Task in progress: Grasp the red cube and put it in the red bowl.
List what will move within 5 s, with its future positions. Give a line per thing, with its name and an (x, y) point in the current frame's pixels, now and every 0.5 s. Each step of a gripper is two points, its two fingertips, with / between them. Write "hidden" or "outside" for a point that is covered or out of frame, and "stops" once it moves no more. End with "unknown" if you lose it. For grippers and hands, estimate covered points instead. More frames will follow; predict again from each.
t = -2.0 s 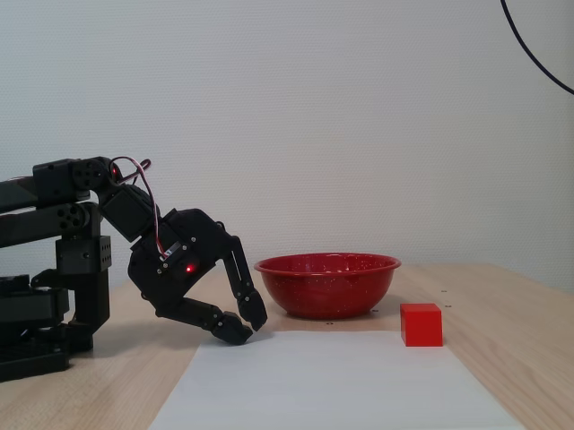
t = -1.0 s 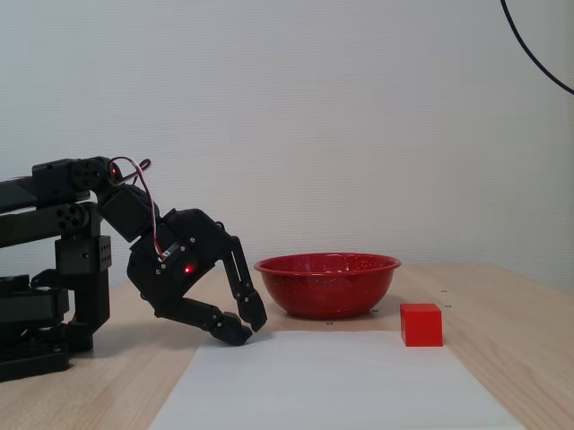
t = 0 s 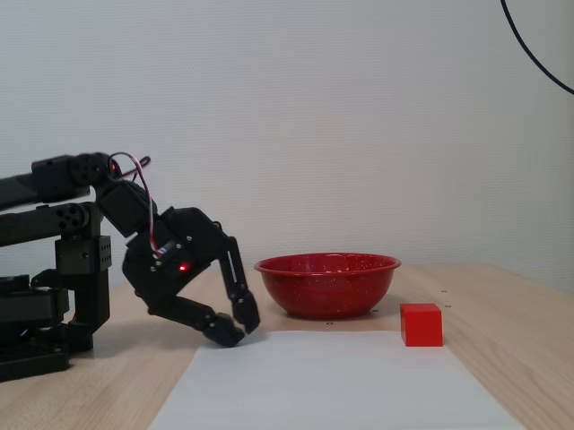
red cube: (422, 324) (422, 324) (422, 324) (422, 324) (422, 324) (422, 324) (422, 324) (423, 324) (416, 324) (403, 323) (389, 323)
black robot gripper: (240, 340)/(249, 332) (245, 312)/(257, 306) (250, 284)/(264, 279) (300, 272)/(313, 267) (345, 273)/(359, 269) (369, 293)/(408, 282) (381, 314)/(449, 288) (394, 329)/(467, 298) (392, 335)/(457, 308) (379, 334)/(436, 316) (367, 333)/(415, 324)

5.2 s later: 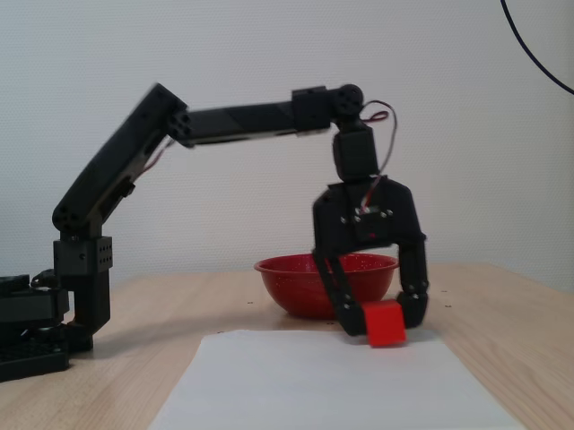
red cube: (384, 322) (373, 260) (353, 234) (328, 230) hidden hidden hidden hidden hidden hidden hidden
black robot gripper: (362, 332)/(406, 327) (355, 275)/(395, 259) (338, 249)/(373, 230) (317, 245)/(344, 226) (310, 249)/(340, 228) (323, 216)/(330, 211) (314, 224)/(323, 218) (303, 253)/(312, 245) (295, 298)/(306, 286) (290, 315)/(299, 303) (257, 339)/(265, 332)

